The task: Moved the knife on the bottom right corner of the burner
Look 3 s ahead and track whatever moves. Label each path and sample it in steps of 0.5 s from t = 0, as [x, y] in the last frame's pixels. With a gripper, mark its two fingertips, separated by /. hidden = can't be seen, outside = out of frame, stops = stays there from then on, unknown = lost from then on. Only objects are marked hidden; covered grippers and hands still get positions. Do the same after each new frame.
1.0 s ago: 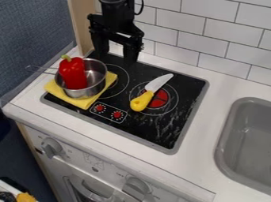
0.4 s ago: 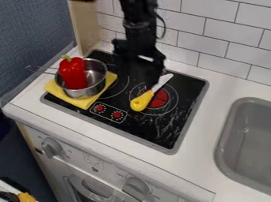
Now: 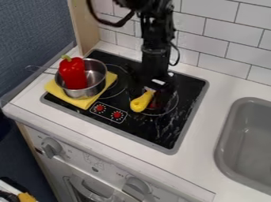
yellow-handled toy knife: [151, 93] [153, 91] [166, 81] [176, 113] [174, 127] [175, 131] [175, 131]
black robot gripper: [135, 99]/[160, 110] [138, 98]/[153, 104] [152, 87]/[168, 95] [162, 123]/[179, 132] [157, 136]/[178, 147] [156, 136]/[185, 149] [152, 126]/[185, 140]

